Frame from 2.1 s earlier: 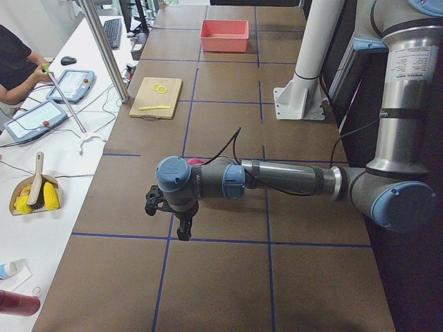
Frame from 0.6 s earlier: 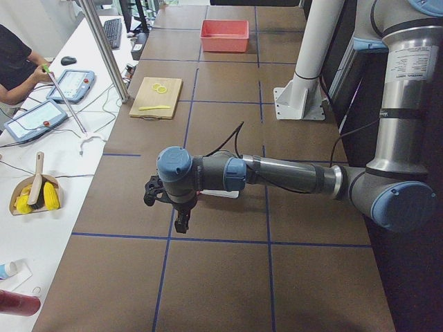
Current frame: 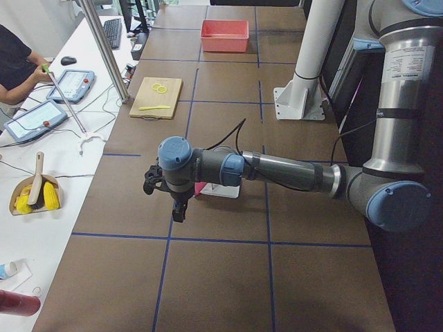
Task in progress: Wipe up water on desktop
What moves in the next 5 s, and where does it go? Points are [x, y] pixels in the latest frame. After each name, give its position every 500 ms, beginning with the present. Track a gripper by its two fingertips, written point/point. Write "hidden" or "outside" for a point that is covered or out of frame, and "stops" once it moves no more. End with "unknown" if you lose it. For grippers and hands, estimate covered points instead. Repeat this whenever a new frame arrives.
left gripper: [178, 222]/[179, 217] [185, 203]/[186, 198] [191, 185]/[193, 179] [193, 183]/[195, 178] [195, 182]/[197, 177] [196, 181]/[197, 177] [196, 181]/[197, 177] [196, 181]/[197, 178] [196, 180]/[196, 178] [195, 178]/[196, 176] [194, 176]/[195, 174]

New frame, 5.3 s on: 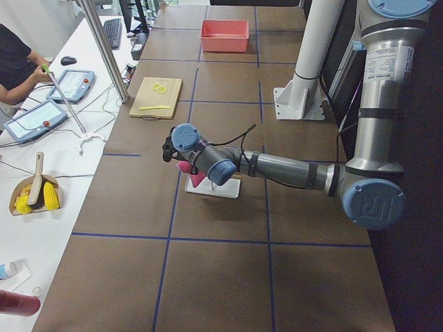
pink cloth: [196, 171] [190, 145] [190, 128] [192, 112] [194, 96] [198, 85] [201, 77] [204, 72] [206, 70] [208, 68] [211, 68]
left gripper: [194, 174]/[195, 172] [187, 145]/[188, 143] [187, 126]/[188, 124] [189, 108]/[190, 106] [196, 92]/[196, 91] [201, 81]/[201, 79] [204, 73]/[205, 72] [207, 68]/[208, 67] [208, 65]/[209, 64] [211, 64]/[211, 62] [213, 64]/[214, 62]
right gripper: outside outside outside outside [201, 28]/[209, 30] [207, 34]/[215, 36] [218, 45]/[226, 47] [224, 51]/[232, 54] [225, 52]/[232, 55] stops

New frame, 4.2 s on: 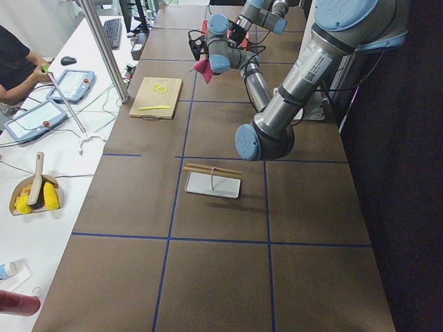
pink cloth: [206, 68] [209, 68] [213, 68] [213, 68] [216, 70] [220, 70] [224, 66] [234, 61] hidden hidden hidden
left gripper: [209, 64]/[210, 62] [212, 64]/[213, 62] [215, 64]/[215, 62] [215, 64]/[215, 62] [215, 65]/[215, 62] [214, 66]/[215, 61] [214, 66]/[215, 62] [214, 74]/[215, 71] [213, 92]/[214, 88] [211, 110]/[213, 106] [208, 128]/[210, 124]
right gripper: [225, 53]/[233, 56] [225, 54]/[233, 57] [226, 55]/[233, 57] [227, 55]/[231, 57] [227, 55]/[230, 56] [228, 54]/[230, 55] [231, 49]/[233, 50] [239, 45]/[241, 46] [233, 51]/[235, 52] [227, 58]/[229, 58] [221, 61]/[223, 61]

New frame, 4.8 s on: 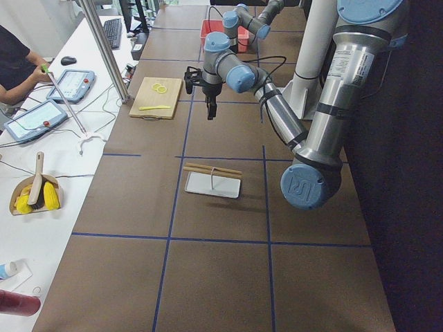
pink cloth: hidden hidden hidden [212, 67] [217, 71] [222, 74] [228, 78] [229, 79] [216, 73] [210, 57] [210, 39]
left gripper: [210, 120]/[213, 116] [205, 139]/[207, 135] [199, 158]/[201, 154] [193, 179]/[194, 174] [187, 193]/[188, 188] [183, 194]/[184, 189] [179, 194]/[180, 189] [176, 194]/[177, 189] [176, 193]/[178, 188] [176, 193]/[178, 189] [176, 208]/[178, 203]
right gripper: [224, 62]/[226, 62] [217, 61]/[219, 61] [210, 60]/[212, 60] [210, 63]/[212, 63] [217, 67]/[220, 67] [224, 71]/[226, 71] [230, 74]/[232, 74] [231, 74]/[233, 74] [218, 67]/[220, 67] [209, 49]/[211, 49] [208, 30]/[210, 30]

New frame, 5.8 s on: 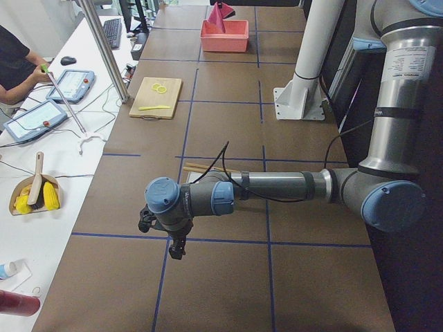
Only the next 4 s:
pink cloth: [220, 15] [221, 22] [221, 29] [221, 36] stops

